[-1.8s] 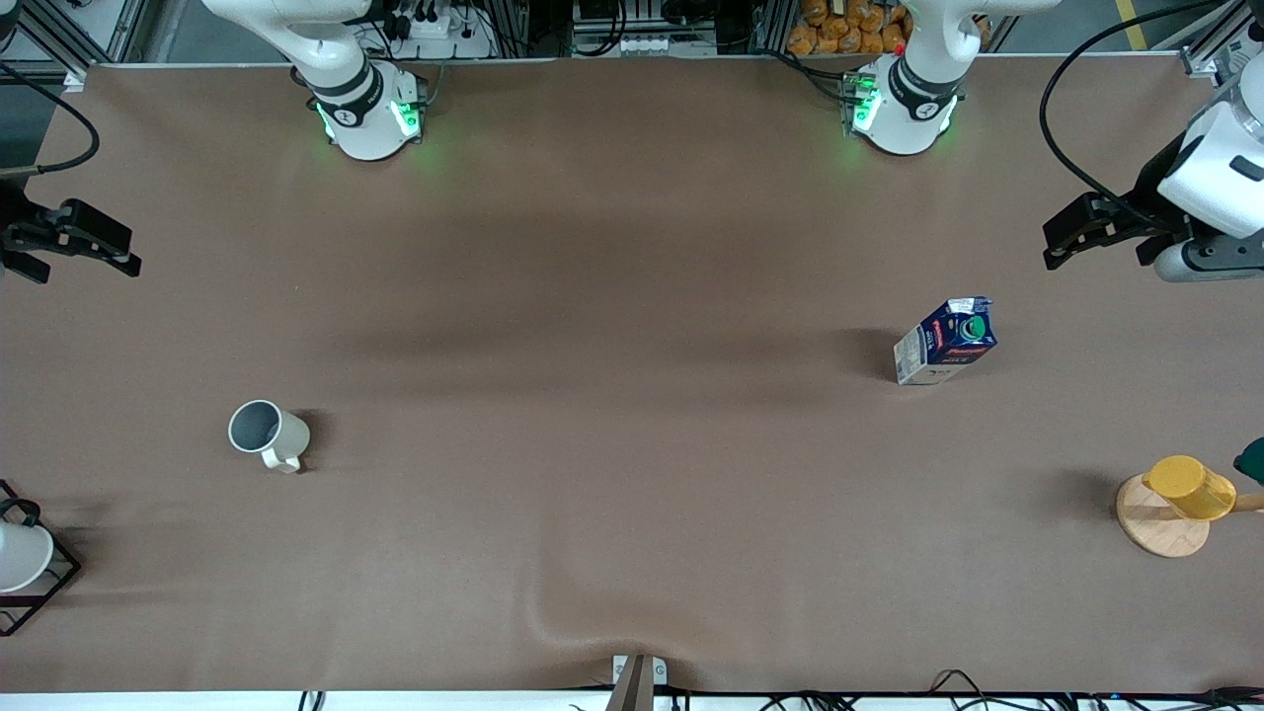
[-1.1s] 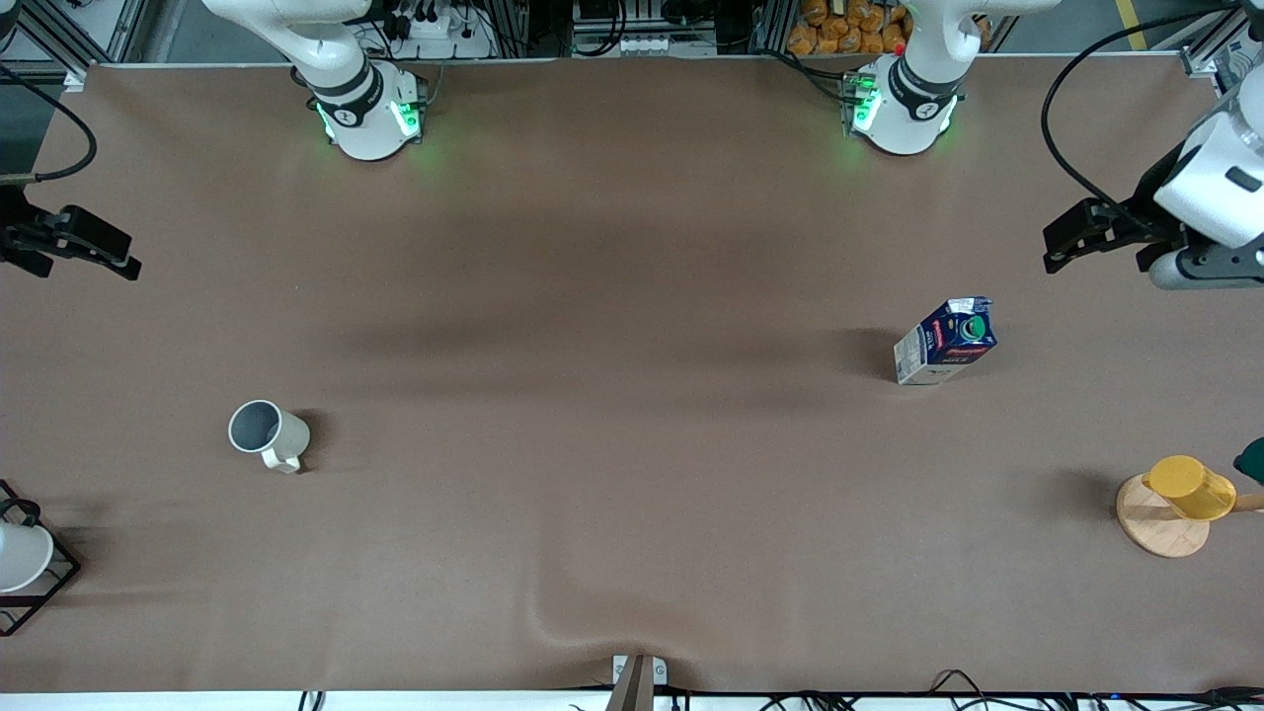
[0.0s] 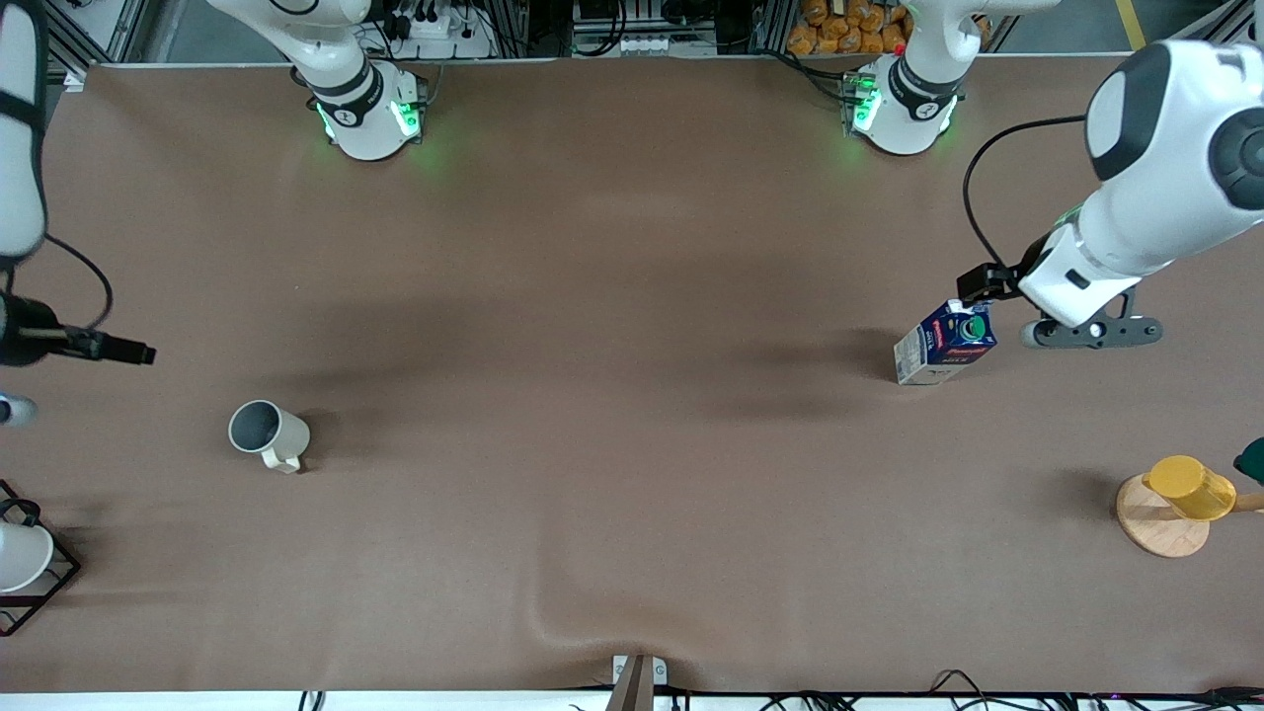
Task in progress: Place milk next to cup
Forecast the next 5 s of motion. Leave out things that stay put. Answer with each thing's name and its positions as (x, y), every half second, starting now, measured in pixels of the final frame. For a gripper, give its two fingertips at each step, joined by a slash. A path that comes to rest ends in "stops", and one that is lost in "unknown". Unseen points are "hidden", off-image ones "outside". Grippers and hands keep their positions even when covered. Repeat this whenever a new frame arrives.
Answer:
white mug: (269, 433) (269, 433) (269, 433) (269, 433) (269, 433) (270, 435) (284, 444) (314, 462) (430, 464) (555, 449) (639, 424)
blue and white milk carton: (944, 342) (944, 342) (944, 342) (944, 342) (944, 342) (944, 342) (950, 351) (968, 355) (962, 351) (950, 344) (930, 340)
robot's left gripper: (967, 303)/(1036, 300) (947, 315)/(1009, 312) (937, 320)/(997, 317) (937, 327)/(995, 322) (940, 330)/(996, 324) (943, 330)/(985, 325) (956, 337)/(982, 334) (977, 340)/(1004, 337) (972, 336)/(1000, 332) (955, 326)/(984, 321) (933, 321)/(962, 317)
robot's right gripper: (86, 343)/(150, 354) (168, 399)/(226, 406) (194, 419)/(249, 423) (208, 423)/(261, 424) (217, 434)/(267, 435) (238, 438)/(255, 439) (261, 436)/(263, 437) (291, 459)/(293, 458) (404, 480)/(407, 478) (540, 459)/(543, 457) (631, 438)/(633, 436)

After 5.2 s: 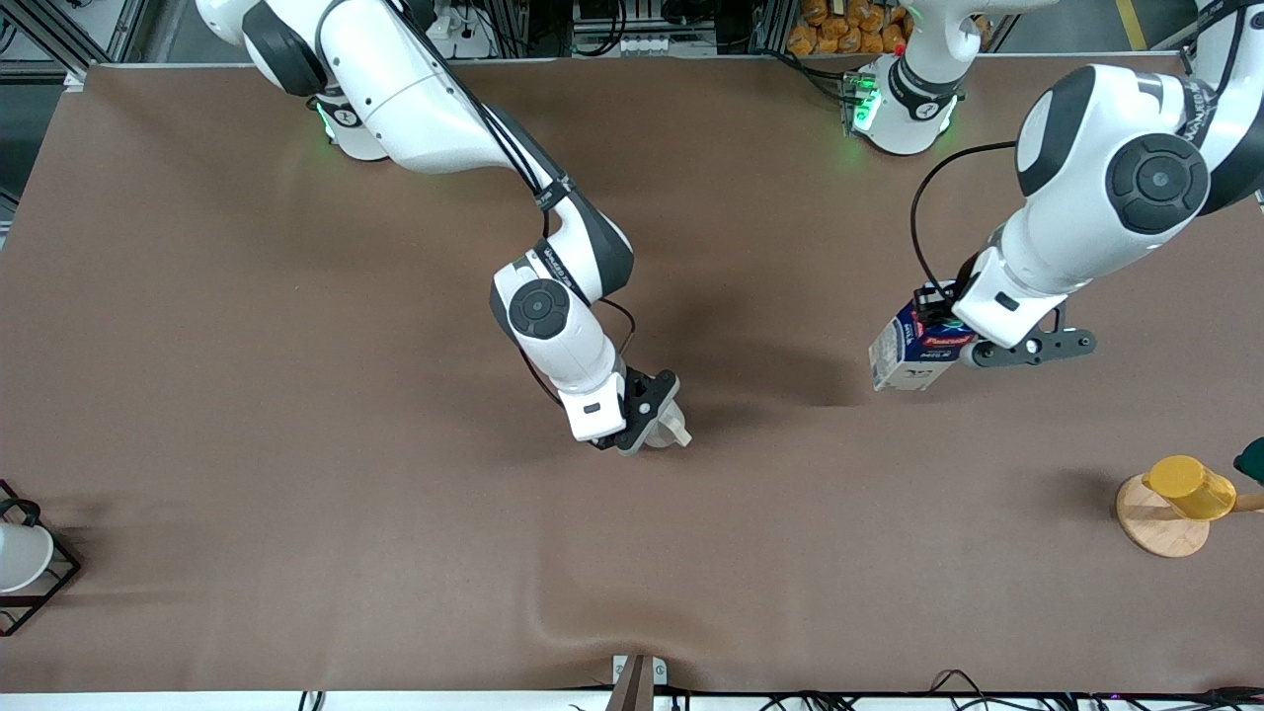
white mug: (658, 415) (638, 398) stops
blue and white milk carton: (922, 340) (850, 318) (795, 303) (742, 315) (695, 322) (674, 321) (660, 329) (651, 336) stops
robot's left gripper: (924, 320)/(953, 316) (851, 299)/(878, 293) (797, 282)/(823, 273) (737, 298)/(762, 290) (685, 300)/(711, 294) (662, 301)/(688, 297) (648, 312)/(673, 309) (641, 322)/(666, 319) (633, 323)/(658, 320) (617, 324)/(663, 320) (617, 324)/(681, 318)
robot's right gripper: (634, 433)/(636, 431) (617, 414)/(618, 412) (610, 427)/(628, 398) (544, 441)/(582, 391) (368, 438)/(422, 395) (197, 369)/(261, 340) (149, 287)/(219, 283) (102, 274)/(179, 274) (73, 271)/(155, 270) (69, 259)/(151, 255) (74, 257)/(156, 256)

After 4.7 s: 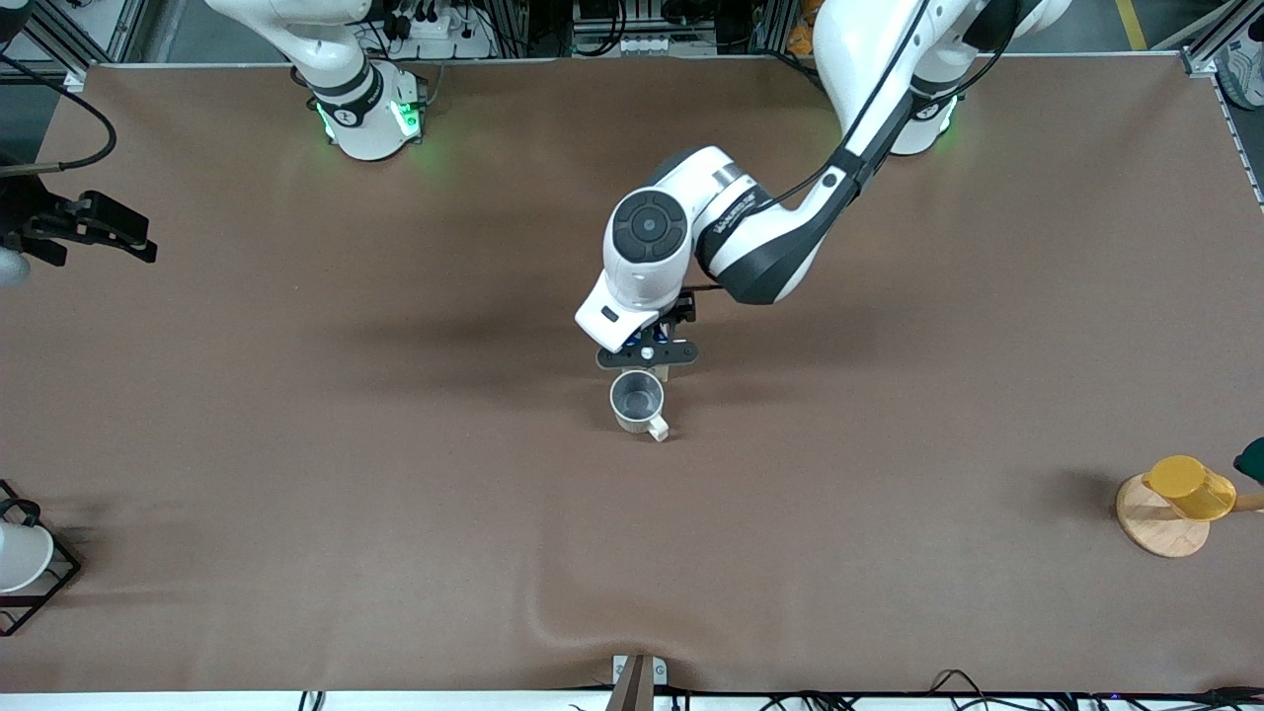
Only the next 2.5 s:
robot's left gripper: (609, 327)/(667, 322) (650, 322)/(718, 313) (853, 340)/(924, 314) (986, 311)/(1064, 291) (1017, 292)/(1098, 276) (1025, 282)/(1106, 266)

